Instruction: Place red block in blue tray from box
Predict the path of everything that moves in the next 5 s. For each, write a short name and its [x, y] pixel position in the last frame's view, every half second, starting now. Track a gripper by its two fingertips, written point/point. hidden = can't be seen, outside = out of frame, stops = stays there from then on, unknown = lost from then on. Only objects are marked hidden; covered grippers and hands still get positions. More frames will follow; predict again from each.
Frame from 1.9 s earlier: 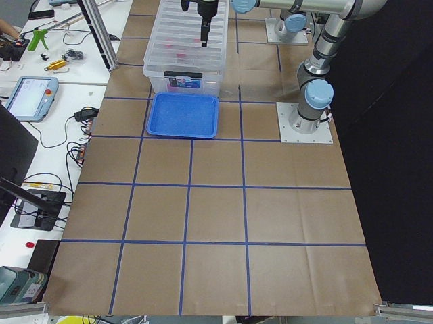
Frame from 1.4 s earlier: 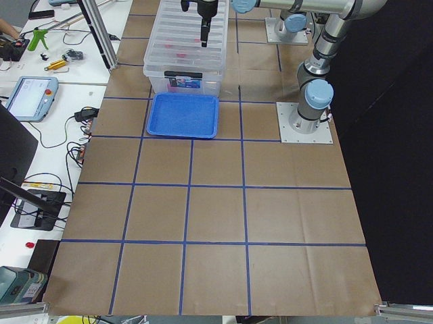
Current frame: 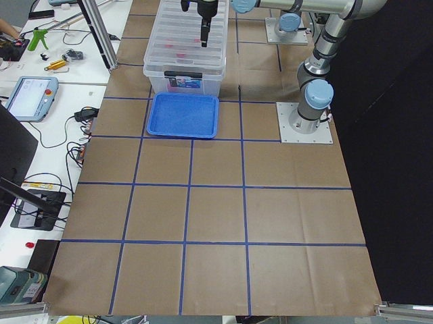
clear ribbed plastic box lid: [189, 29] [189, 29] [189, 27] [190, 23] [191, 20] [191, 16] [192, 11] stops
robot's left gripper: [204, 47]/[207, 34] [204, 47]/[207, 34] [204, 47]/[207, 34] [203, 48]/[208, 35] [198, 48]/[211, 38] [196, 47]/[215, 44] [193, 53]/[213, 54] [184, 54]/[202, 55] [180, 60]/[197, 63] [183, 72]/[198, 73] [187, 80]/[201, 81]
robot's right gripper: outside [205, 1]/outside [206, 2]/outside outside outside outside outside outside outside outside outside

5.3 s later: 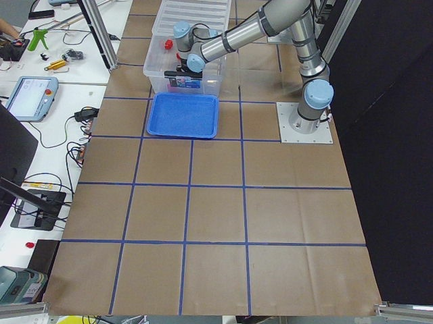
red block: hidden hidden [189, 72] [188, 85] [188, 98] [189, 107] [193, 113] stops
robot's left gripper: [189, 82]/[199, 83] [188, 76]/[194, 77] [185, 64]/[191, 64] [181, 76]/[188, 76] [183, 98]/[190, 98] [188, 112]/[195, 113] [190, 115]/[197, 115] [186, 112]/[200, 112] [184, 92]/[201, 91] [190, 65]/[207, 63] [194, 53]/[211, 49]

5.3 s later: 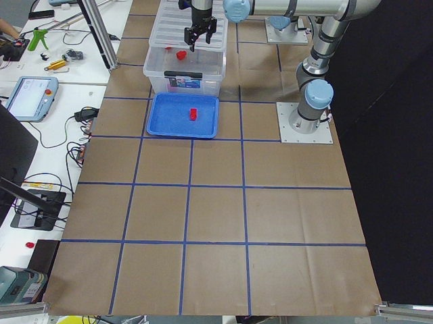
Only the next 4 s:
clear ribbed plastic box lid: [191, 16] [190, 20] [189, 24] [189, 28] stops
robot's left gripper: [193, 51]/[207, 44] [197, 50]/[203, 37] [202, 48]/[204, 34] stops

